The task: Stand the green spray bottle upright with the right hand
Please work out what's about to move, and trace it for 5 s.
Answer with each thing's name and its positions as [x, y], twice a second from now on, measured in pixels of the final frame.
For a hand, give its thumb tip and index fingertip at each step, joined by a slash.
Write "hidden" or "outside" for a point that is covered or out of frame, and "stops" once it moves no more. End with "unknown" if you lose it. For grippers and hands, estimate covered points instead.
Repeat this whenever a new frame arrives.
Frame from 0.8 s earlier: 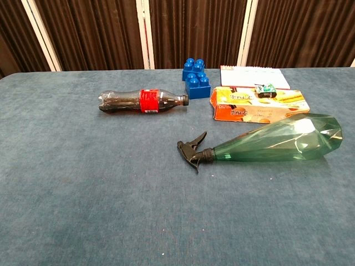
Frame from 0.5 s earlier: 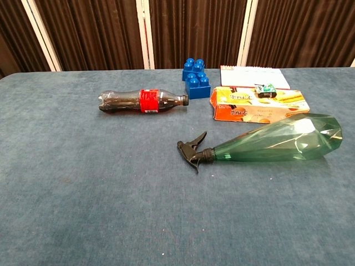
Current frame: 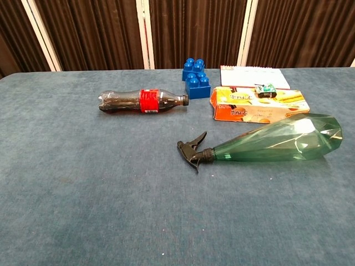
green spray bottle: [273, 142] [273, 142] [273, 142] [273, 142] [274, 142] [277, 142] [286, 137] [272, 112] [280, 72] [300, 72] [306, 89]
right robot hand: outside [349, 166]/[320, 84] [265, 167]/[239, 101] [252, 176]/[229, 126] [255, 175]/[233, 132] [257, 171]/[240, 137] [257, 158]/[249, 131] [250, 129]/[247, 96] [266, 82]/[274, 41] [297, 54]/[307, 17] [320, 52]/[330, 22]

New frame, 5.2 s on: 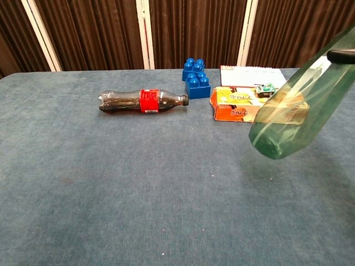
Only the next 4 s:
green spray bottle: [305, 98] [293, 110] [293, 120] [291, 124] [293, 125] [294, 125] [284, 121] [272, 117] [274, 117]
right robot hand: [328, 55]/[338, 28] [306, 78]/[315, 52] [297, 100]/[309, 64] [291, 111]/[301, 68] [290, 134]/[291, 71] [294, 137]/[292, 68] [283, 133]/[283, 63] [288, 129]/[290, 60] [334, 124]/[334, 54]

